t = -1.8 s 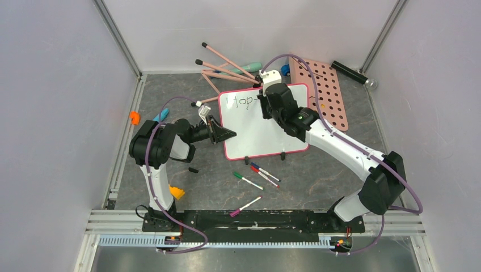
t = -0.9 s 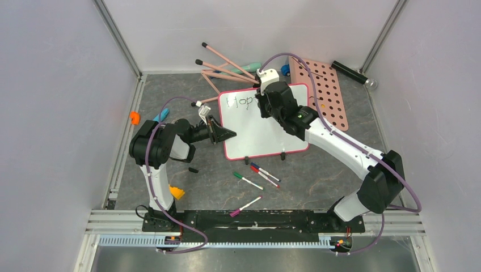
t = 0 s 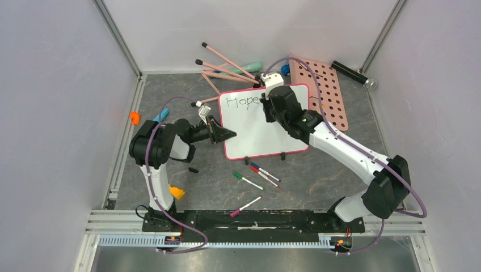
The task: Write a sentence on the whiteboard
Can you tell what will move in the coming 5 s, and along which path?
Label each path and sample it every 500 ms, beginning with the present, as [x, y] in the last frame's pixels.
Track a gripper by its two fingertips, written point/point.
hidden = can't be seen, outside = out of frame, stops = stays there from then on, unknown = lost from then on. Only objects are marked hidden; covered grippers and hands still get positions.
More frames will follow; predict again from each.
black marker: [262, 100] [274, 102] [279, 99] [281, 98] [280, 98] [279, 98] [278, 97] [280, 97] [282, 98] [279, 100] [280, 104]
robot's right gripper: [266, 107]/[268, 107] [277, 106]/[278, 106] [282, 102]/[283, 102] [284, 104]/[285, 103] [283, 102]/[284, 102] [281, 102]/[282, 101] [280, 102]/[282, 102] [282, 101]/[283, 100] [283, 102]/[284, 101] [281, 105]/[282, 104] [282, 109]/[283, 109]

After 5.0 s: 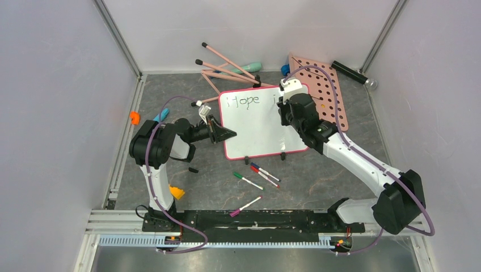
black marker: [280, 104] [283, 101] [282, 98] [281, 100] [281, 99] [283, 98] [282, 103] [277, 111] [259, 122] [242, 123] [238, 123]
robot's right gripper: [281, 109]/[283, 109] [283, 106]/[285, 106] [285, 103]/[286, 103] [285, 105]/[286, 105] [285, 106]/[286, 106] [287, 103]/[289, 103] [288, 109]/[290, 108] [282, 109]/[283, 109] [256, 126]/[257, 126] [243, 126]/[244, 126] [241, 127]/[242, 126]

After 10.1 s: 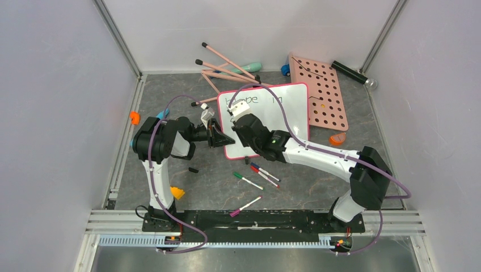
black marker: [234, 128] [236, 124] [239, 123] [240, 124] [242, 119] [244, 122] [246, 123] [249, 120] [250, 118] [249, 121] [250, 123]
robot's right gripper: [244, 131]/[245, 130] [245, 125]/[245, 124] [248, 127]/[249, 126] [248, 129]/[249, 129] [249, 122]/[250, 121] [252, 128]/[253, 127] [253, 128]/[255, 127] [258, 125]/[259, 124] [257, 121]/[259, 120] [256, 128]/[257, 127] [260, 124]/[261, 124]

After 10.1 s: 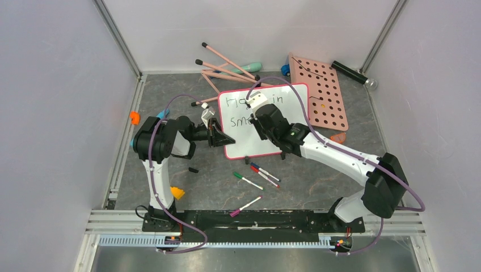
black marker: [253, 121] [254, 125] [255, 120] [255, 115] [257, 120] [258, 119] [258, 115] [261, 119] [266, 119] [273, 116] [272, 116]
robot's right gripper: [261, 125]/[262, 124] [262, 129]/[263, 128] [264, 121]/[265, 121] [263, 117]/[264, 117] [265, 126]/[266, 126] [265, 119]/[266, 118] [266, 115]/[267, 114] [268, 125]/[269, 125] [276, 123]/[277, 122] [280, 119]/[281, 119] [280, 120]/[281, 119]

